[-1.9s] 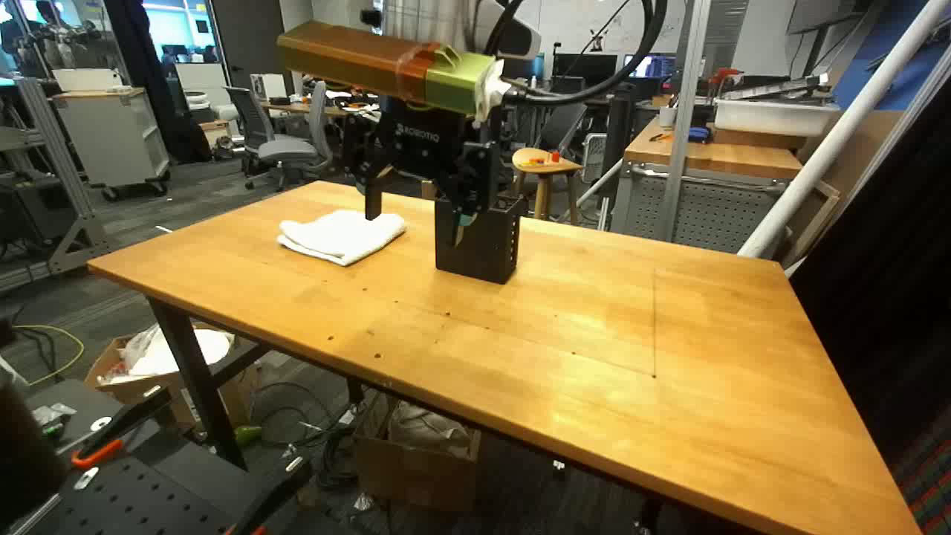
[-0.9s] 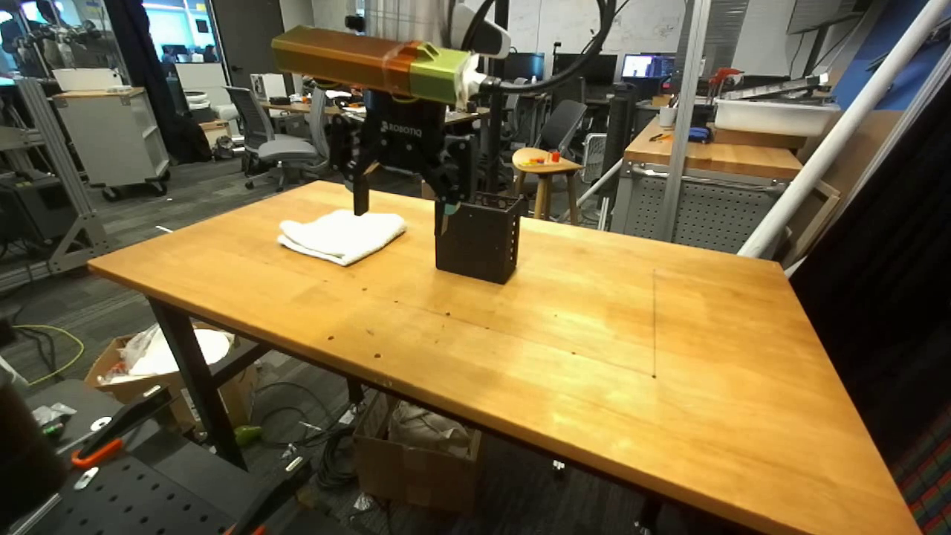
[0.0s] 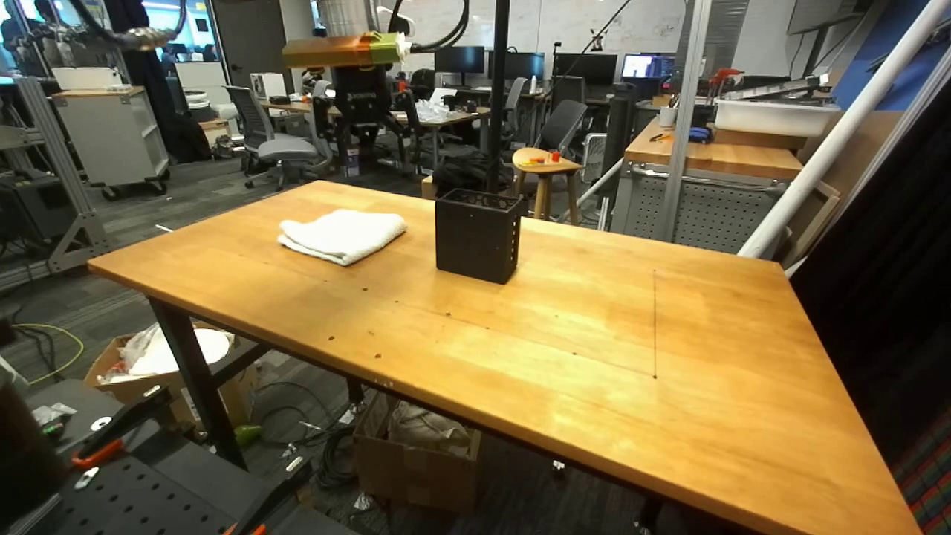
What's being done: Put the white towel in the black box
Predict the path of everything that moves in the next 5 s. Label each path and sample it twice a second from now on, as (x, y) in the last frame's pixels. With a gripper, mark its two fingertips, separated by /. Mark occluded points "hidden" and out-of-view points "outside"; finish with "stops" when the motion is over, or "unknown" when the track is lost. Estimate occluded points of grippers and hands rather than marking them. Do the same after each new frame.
white towel: (342, 235) (342, 235) (342, 235) (342, 235) (342, 235) (343, 235) (347, 236) (354, 230) (369, 211) (389, 189) (426, 162)
gripper: (403, 163)/(349, 167) (394, 154)/(347, 161) (388, 169)/(345, 175) (375, 196)/(333, 200) (356, 222)/(316, 224) (358, 240)/(318, 241) (353, 248)/(330, 248) (349, 246)/(344, 246) (370, 218)/(367, 218) (395, 190)/(392, 190) (436, 164)/(432, 165)

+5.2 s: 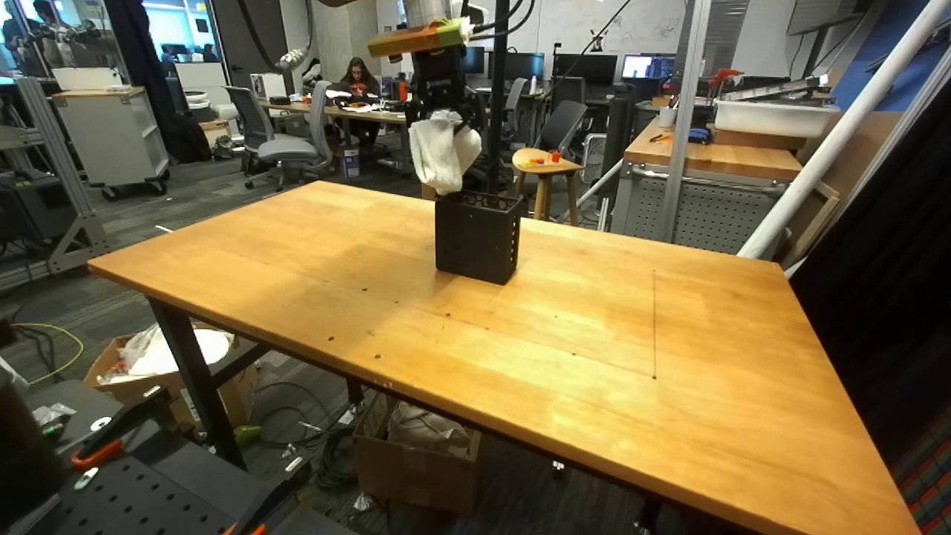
white towel: (443, 152) (486, 154) (493, 158) (488, 166) (480, 180) (476, 198) (476, 200) (479, 201) (483, 202) (490, 202) (493, 202)
gripper: (456, 156)/(452, 156) (497, 155)/(493, 156) (503, 157)/(498, 158) (496, 170)/(492, 170) (485, 184)/(481, 184) (480, 204)/(476, 204) (483, 216)/(479, 216) (475, 226)/(472, 225) (479, 227)/(473, 225) (505, 221)/(471, 213) (523, 193)/(474, 189)

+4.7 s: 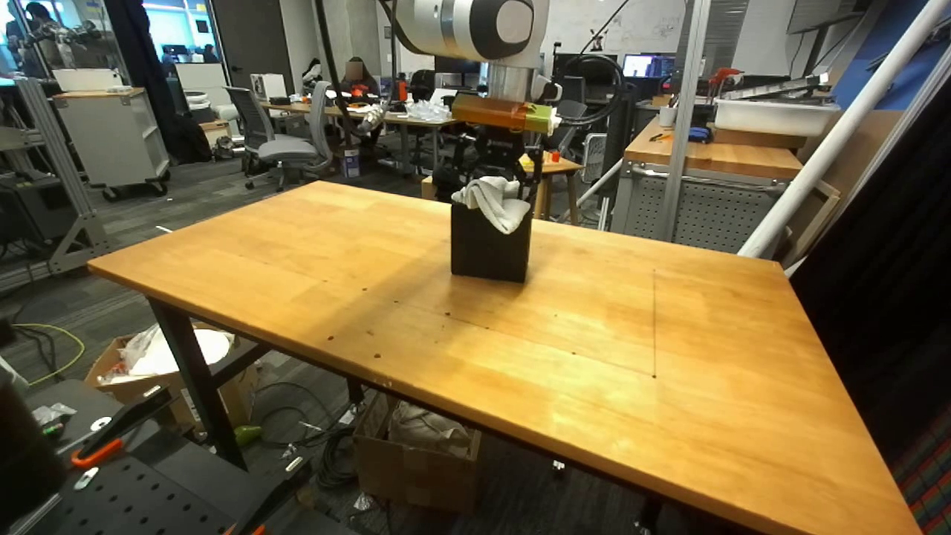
gripper: (517, 208)/(471, 200) (528, 179)/(478, 179) (522, 170)/(497, 171) (506, 171)/(506, 171) (500, 188)/(500, 188) (495, 210)/(494, 210) (500, 229)/(499, 229) (500, 236)/(500, 235) (502, 231)/(502, 231) (522, 189)/(522, 189) (533, 170)/(533, 170)

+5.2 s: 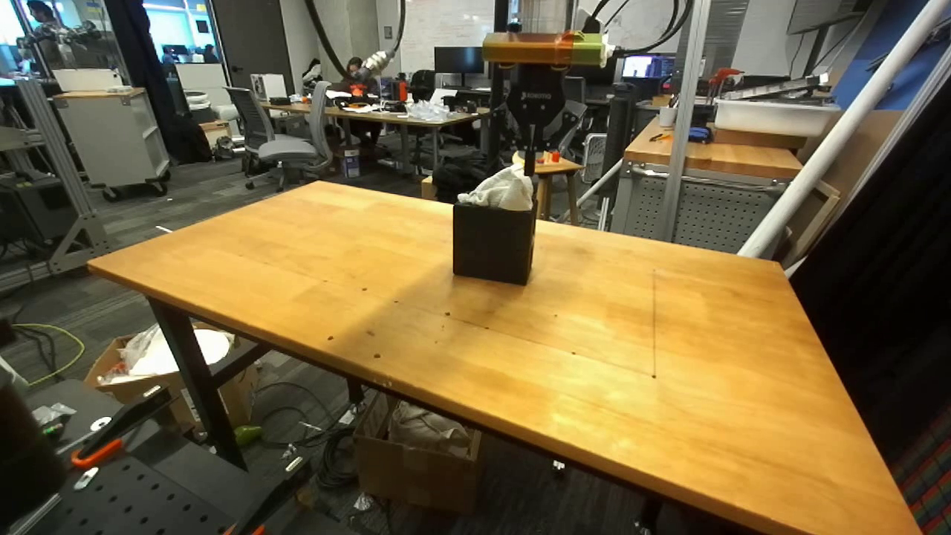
white towel: (501, 196) (499, 198) (499, 200) (499, 201) (499, 200) (500, 201) (500, 209) stops
gripper: (531, 177)/(531, 177) (523, 196)/(522, 196) (509, 203)/(509, 203) (503, 201)/(503, 201) (509, 195)/(508, 195) (509, 194)/(509, 194) (514, 200)/(513, 200) (509, 226)/(508, 226) (494, 242)/(493, 242) (493, 238)/(492, 238) (498, 190)/(497, 190)

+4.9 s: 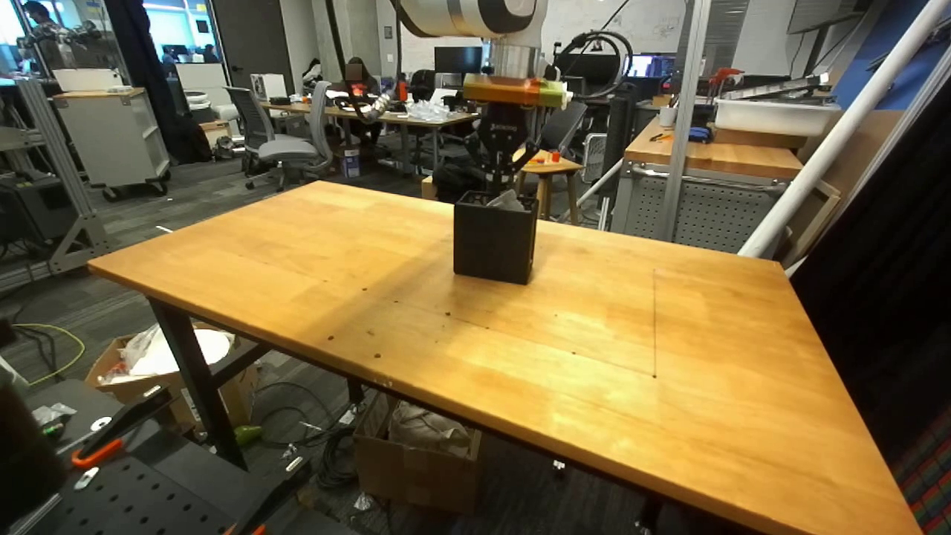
gripper: (497, 197)/(497, 197) (500, 170)/(500, 170) (505, 173)/(505, 173) (507, 184)/(507, 184) (508, 200)/(508, 200) (507, 213)/(507, 213) (508, 219)/(507, 219) (509, 218)/(509, 218) (504, 201)/(504, 201) (499, 200)/(499, 200) (504, 212)/(504, 212)

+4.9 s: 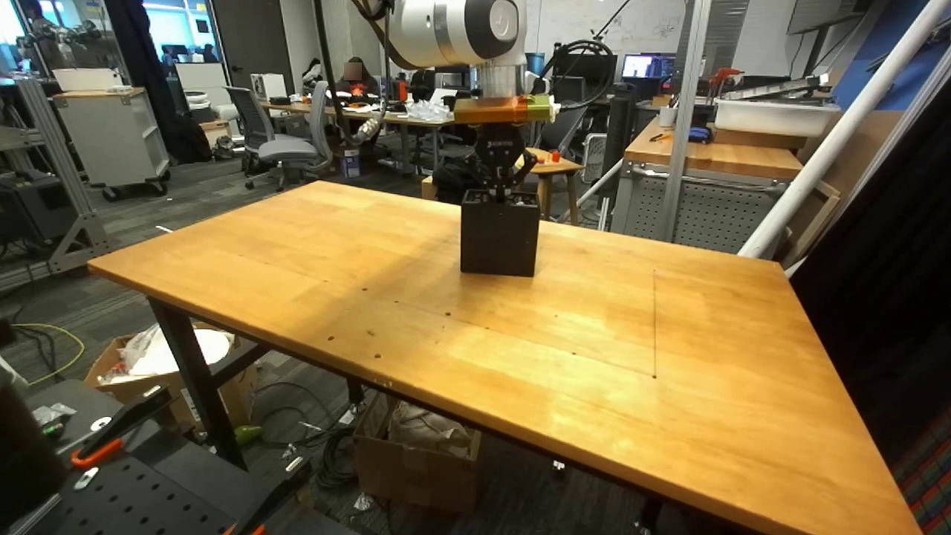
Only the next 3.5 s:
gripper: (502, 210)/(502, 210) (512, 233)/(512, 233) (506, 237)/(506, 237) (499, 242)/(498, 242) (501, 221)/(500, 221) (504, 172)/(504, 172) (503, 157)/(502, 157) unknown

